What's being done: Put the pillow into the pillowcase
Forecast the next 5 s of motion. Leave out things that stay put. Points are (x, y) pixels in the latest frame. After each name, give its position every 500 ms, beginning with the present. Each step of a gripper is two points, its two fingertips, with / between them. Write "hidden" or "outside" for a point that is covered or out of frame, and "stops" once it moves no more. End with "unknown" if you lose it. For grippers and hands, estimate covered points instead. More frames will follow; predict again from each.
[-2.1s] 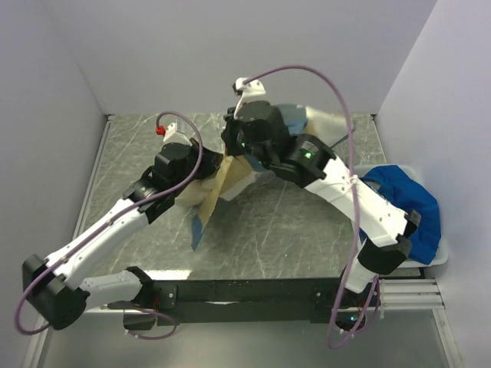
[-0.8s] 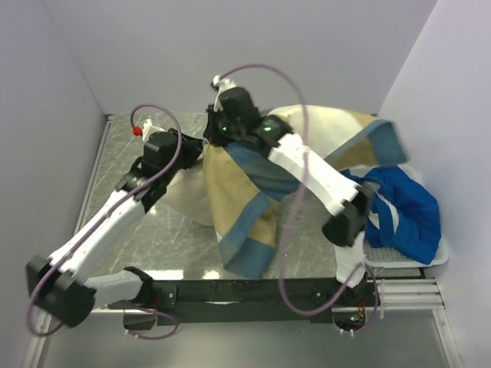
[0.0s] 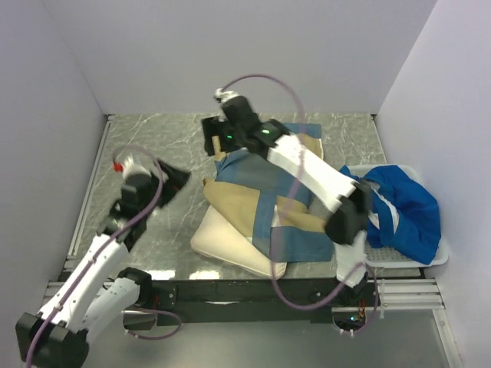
cream pillow: (254, 213) (255, 213) (257, 213) (256, 192) (257, 191) (257, 192) (257, 192) (257, 192) (257, 192) (247, 174) (221, 130)
blue, tan and cream checked pillowcase: (269, 189) (269, 189) (269, 188) (269, 186) (273, 188) (274, 187) (274, 184) (275, 179) (278, 175) (269, 168) (243, 147)
robot's left gripper: (173, 188)/(189, 172) (191, 241)/(205, 225) (205, 245)/(216, 235) (207, 197)/(207, 197) (183, 190)/(195, 174) (184, 228)/(191, 217) (218, 216)/(219, 215) (215, 212)/(221, 208) (199, 228)/(211, 213) (219, 204)/(220, 203) (185, 105)/(185, 105)
robot's right gripper: (206, 149)/(229, 143) (261, 222)/(284, 216) (257, 244)/(268, 240) (190, 226)/(190, 226) (200, 206)/(215, 199) (210, 241)/(232, 223) (217, 243)/(237, 225) (237, 217)/(237, 217) (238, 196)/(238, 196) (219, 194)/(219, 194) (209, 136)/(209, 136)

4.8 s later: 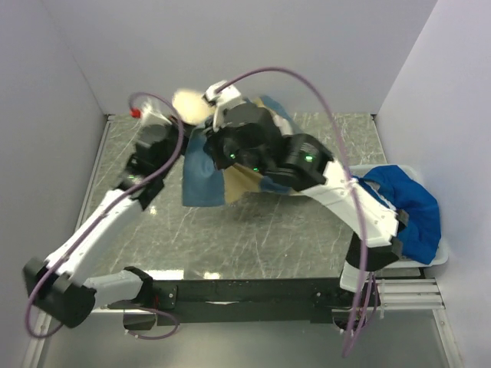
cream pillow: (226, 140) (211, 110) (266, 153) (270, 167) (279, 162) (279, 167) (283, 167) (286, 165) (273, 151) (243, 121) (216, 112)
blue, tan and cream checked pillowcase: (247, 153) (234, 134) (288, 162) (303, 170) (309, 171) (313, 172) (316, 173) (318, 173) (301, 162) (261, 140) (237, 135)
robot's left gripper: (205, 127)/(205, 127) (203, 96)/(204, 95) (211, 115)/(231, 105) (170, 137)/(179, 124) (233, 162)/(240, 150) (264, 177)/(268, 167) (273, 175)/(276, 167) (287, 173)/(288, 170) (249, 149)/(249, 149) (207, 91)/(207, 91) (202, 101)/(202, 101)
robot's right gripper: (205, 148)/(205, 148) (229, 113)/(229, 113) (248, 104)/(248, 104) (306, 89)/(306, 89) (313, 98)/(313, 98) (319, 98)/(319, 98) (319, 99)/(319, 99) (320, 99)/(320, 99) (323, 100)/(323, 100) (314, 85)/(314, 85) (332, 71)/(332, 71)

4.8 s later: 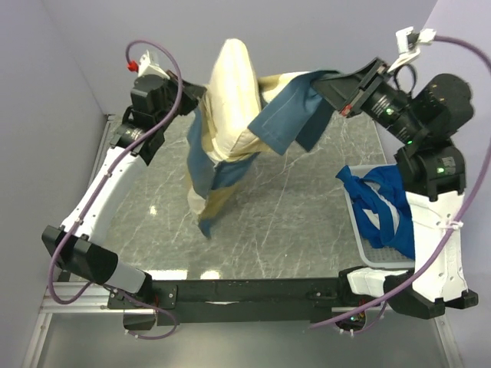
cream pillow: (229, 119) (202, 104) (244, 113) (182, 118) (215, 189) (213, 188) (213, 188) (212, 195) (211, 198) (210, 199) (205, 198)
blue, tan and cream checked pillowcase: (244, 142) (228, 127) (251, 132) (182, 131) (209, 193) (218, 199) (219, 199) (218, 206) (217, 209) (216, 209) (211, 210)
robot's left gripper: (203, 88)/(203, 88) (154, 75)/(154, 75) (192, 87)/(192, 87) (154, 59)/(154, 59) (224, 200)/(224, 200) (226, 163)/(226, 163) (230, 171)/(231, 171) (240, 177)/(243, 177) (241, 188)/(262, 190) (242, 194)/(259, 201) (235, 189)/(236, 189)
robot's right gripper: (315, 80)/(315, 80) (302, 95)/(302, 95) (330, 79)/(330, 79) (268, 128)/(268, 128) (279, 210)/(296, 213) (261, 169)/(282, 172) (250, 189)/(250, 189) (247, 214)/(251, 215) (289, 176)/(306, 183) (290, 183)/(305, 192) (265, 196)/(280, 200)

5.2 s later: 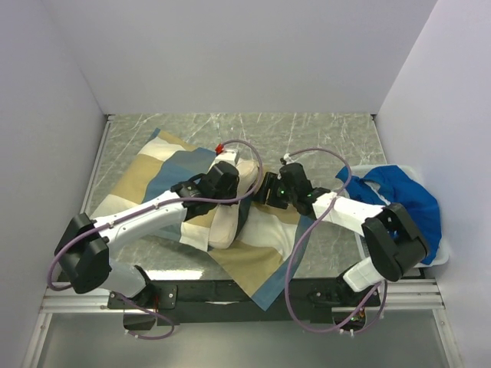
cream pillow: (202, 197) (198, 196) (196, 194) (196, 194) (193, 197) (198, 199) (203, 198) (203, 198) (203, 199) (208, 202) (212, 204)
blue, tan and cream checked pillowcase: (208, 211) (206, 211) (204, 209) (204, 209) (203, 209) (206, 209) (211, 209) (210, 209) (210, 209) (218, 212) (223, 214)
robot's left gripper: (234, 193)/(235, 193) (233, 191)/(233, 191) (230, 187)/(230, 187) (229, 187)/(229, 187) (228, 198)/(228, 198) (235, 204)/(235, 204) (244, 203)/(244, 203) (244, 202)/(245, 202) (243, 204)/(243, 204) (248, 209)/(248, 209) (257, 212)/(258, 212)
robot's right gripper: (253, 198)/(266, 201) (236, 208)/(244, 209) (234, 201)/(239, 201) (242, 202)/(242, 202) (262, 202)/(262, 202) (260, 199)/(260, 199) (263, 204)/(268, 205) (258, 195)/(267, 195) (268, 199)/(268, 199) (273, 187)/(273, 187) (260, 188)/(260, 188)

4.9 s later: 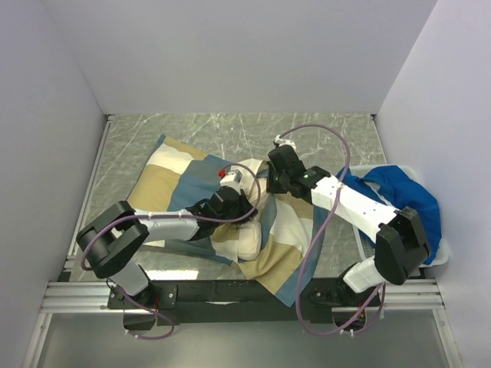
cream pillow: (212, 206) (211, 198) (212, 199) (212, 199) (211, 196) (210, 194) (209, 194) (210, 186) (210, 179) stops
blue, tan and cream checked pillowcase: (223, 215) (222, 209) (224, 209) (225, 208) (227, 205) (227, 203) (226, 202) (223, 194) (227, 191) (229, 191) (229, 193)
robot's left gripper: (255, 213)/(256, 213) (253, 199)/(255, 199) (243, 198)/(257, 197) (244, 227)/(261, 231) (252, 222)/(252, 222) (253, 214)/(253, 214) (253, 215)/(253, 215) (242, 201)/(242, 201) (258, 201)/(258, 201) (236, 224)/(237, 224) (235, 233)/(250, 234)
robot's right gripper: (269, 185)/(269, 185) (265, 183)/(265, 183) (269, 188)/(279, 187) (269, 211)/(278, 210) (280, 212)/(280, 212) (279, 212)/(284, 212) (270, 216)/(286, 216) (273, 219)/(273, 219) (268, 205)/(268, 205) (272, 206)/(281, 205) (279, 197)/(295, 196)

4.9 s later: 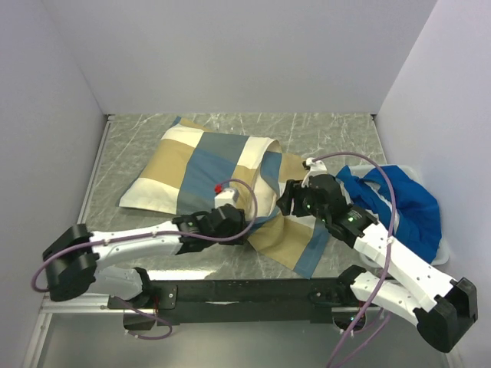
cream pillow: (208, 177) (203, 179) (194, 181) (191, 179) (194, 176) (197, 175) stops
blue, tan and cream checked pillowcase: (229, 192) (229, 199) (223, 209) (214, 206) (209, 189) (208, 188) (207, 194) stops
robot's left gripper: (233, 233)/(247, 234) (230, 231)/(230, 231) (198, 235)/(198, 235) (188, 226)/(188, 226) (174, 206)/(174, 206) (190, 227)/(190, 227) (201, 232)/(201, 232) (203, 231)/(212, 228) (218, 234)/(233, 235) (220, 252)/(220, 252) (221, 253)/(221, 253)
robot's right gripper: (278, 201)/(293, 200) (282, 175)/(299, 177) (269, 178)/(284, 179) (267, 170)/(270, 170) (275, 123)/(276, 123) (285, 167)/(303, 173) (256, 193)/(274, 191) (264, 226)/(265, 226) (255, 208)/(255, 208) (256, 203)/(267, 201) (251, 211)/(262, 208)

